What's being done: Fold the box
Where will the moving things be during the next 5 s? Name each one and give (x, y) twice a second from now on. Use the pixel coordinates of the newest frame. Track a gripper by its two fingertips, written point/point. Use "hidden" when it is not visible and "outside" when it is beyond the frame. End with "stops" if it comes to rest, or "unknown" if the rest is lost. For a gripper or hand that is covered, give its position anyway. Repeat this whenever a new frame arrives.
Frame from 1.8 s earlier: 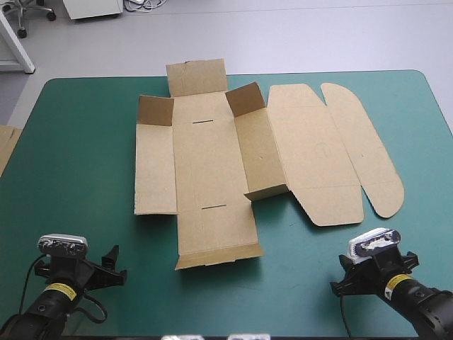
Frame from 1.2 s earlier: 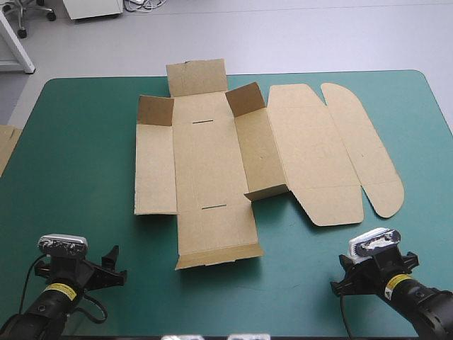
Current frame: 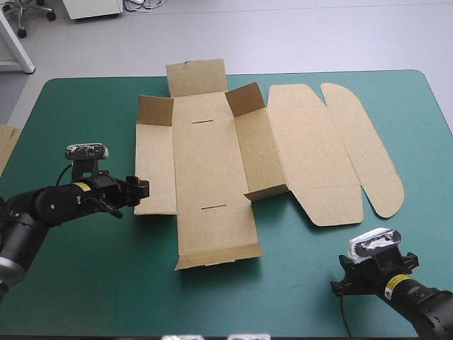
brown cardboard box: (260, 159) (260, 159) (260, 159) (262, 159) (259, 178) (252, 200) (254, 210) (264, 214) (271, 219) (267, 227) (265, 229)
left gripper: (125, 181)/(147, 183) (131, 186)/(138, 180) (149, 180)/(155, 174) (163, 175)/(167, 171) (164, 160)/(168, 158) (176, 146)/(179, 147) (199, 138)/(201, 141) (225, 132)/(226, 135) (241, 132)/(242, 135) (236, 140)/(237, 144) (235, 142)/(236, 146)
right gripper: (340, 256)/(384, 250) (338, 254)/(382, 249) (338, 254)/(382, 248) (338, 253)/(382, 248) (351, 225)/(396, 223) (378, 206)/(425, 207) (402, 203)/(446, 208) (409, 205)/(452, 211) (405, 199)/(448, 204) (393, 170)/(432, 172) (387, 128)/(405, 125)

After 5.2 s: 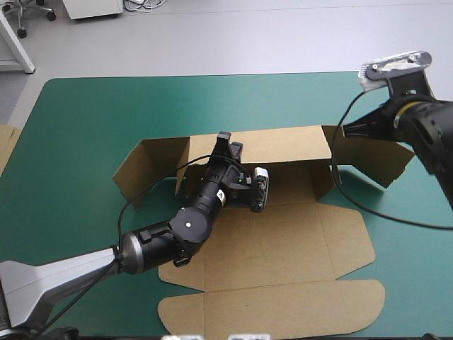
brown cardboard box: (265, 229) (265, 229) (264, 229) (255, 229) (253, 229) (252, 229) (250, 229) (248, 229) (247, 228) (239, 230) (240, 230)
left gripper: (235, 142)/(236, 146) (235, 142)/(236, 146) (235, 142)/(236, 146) (231, 141)/(232, 145) (231, 141)/(231, 144) (231, 141)/(231, 144) (230, 141)/(231, 144) (229, 141)/(229, 144) (226, 140)/(226, 143) (219, 138)/(220, 142) (219, 138)/(220, 142)
right gripper: (381, 110)/(388, 110) (380, 107)/(384, 106) (363, 118)/(365, 114) (350, 144)/(352, 141) (344, 168)/(345, 164) (335, 181)/(336, 177) (319, 181)/(320, 178) (304, 179)/(304, 175) (292, 175)/(293, 172) (294, 168)/(297, 164) (294, 169)/(296, 165)

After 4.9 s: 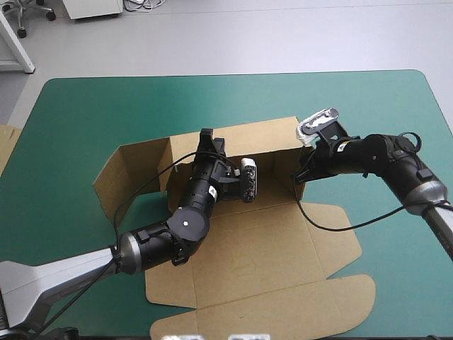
brown cardboard box: (240, 230) (242, 230) (242, 233) (243, 235) (244, 236) (243, 236) (241, 239) (240, 241) (243, 241) (246, 241) (244, 236)
left gripper: (219, 138)/(219, 142) (223, 140)/(224, 143) (225, 142)/(226, 145) (228, 140)/(228, 150) (230, 140)/(229, 163) (178, 131)/(203, 160) (109, 127)/(127, 143) (65, 141)/(71, 146) (59, 148)/(63, 151) stops
right gripper: (294, 168)/(297, 164) (290, 174)/(294, 170) (290, 175)/(302, 168) (290, 173)/(297, 169) (290, 172)/(294, 170) (290, 172)/(294, 170) (289, 173)/(293, 170) (290, 174)/(294, 172) (294, 184)/(301, 181) (300, 196)/(309, 193) (301, 188)/(307, 186)

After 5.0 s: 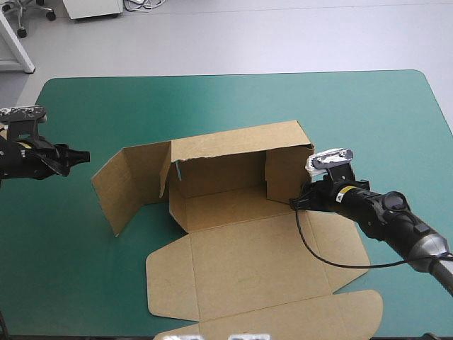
brown cardboard box: (243, 235) (240, 233) (234, 231) (247, 223) (248, 219) (245, 214) (243, 204) (242, 202) (242, 202) (242, 202) (235, 186)
right gripper: (302, 188)/(307, 185) (287, 185)/(291, 182) (289, 181)/(293, 178) (301, 168)/(305, 166) (298, 158)/(303, 157) (296, 145)/(301, 145) (297, 142)/(306, 141) (287, 139)/(309, 135) (283, 139)/(307, 136) (285, 140)/(298, 138) (284, 125)/(290, 124)

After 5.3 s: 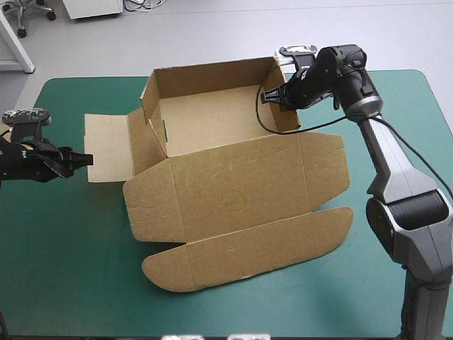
brown cardboard box: (227, 167) (228, 155) (230, 143) (231, 131) (241, 140) (252, 150) (261, 157) (264, 160) (264, 162) (258, 166) (246, 173)
left gripper: (67, 149)/(70, 152) (87, 142)/(89, 146) (106, 136)/(109, 139) (126, 129)/(128, 133) (138, 113)/(139, 117) (150, 97)/(151, 101) (162, 87)/(163, 91) (172, 91)/(173, 96) (179, 98)/(182, 102) (176, 109)/(185, 111) (167, 121)/(179, 121)
right gripper: (281, 108)/(287, 108) (290, 96)/(296, 96) (300, 85)/(305, 84) (309, 73)/(314, 72) (310, 81)/(316, 80) (311, 88)/(317, 87) (312, 94)/(318, 93) (313, 96)/(318, 96) (311, 99)/(317, 98) (305, 102)/(311, 101) (294, 109)/(300, 108)

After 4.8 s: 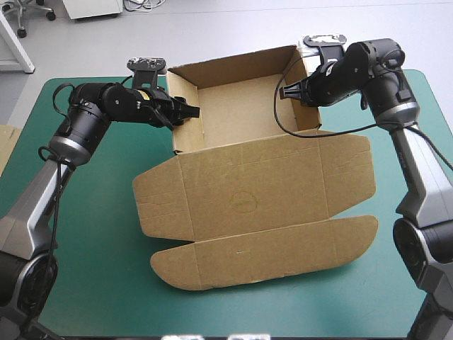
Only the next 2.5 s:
brown cardboard box: (254, 168) (230, 183) (224, 211) (222, 223) stops
left gripper: (175, 117)/(188, 117) (155, 130)/(163, 130) (160, 149)/(167, 149) (163, 159)/(170, 159) (160, 159)/(174, 160) (156, 159)/(180, 164)
right gripper: (301, 103)/(306, 103) (282, 120)/(288, 119) (275, 146)/(281, 145) (276, 159)/(282, 159) (272, 158)/(286, 156) (268, 155)/(294, 152)

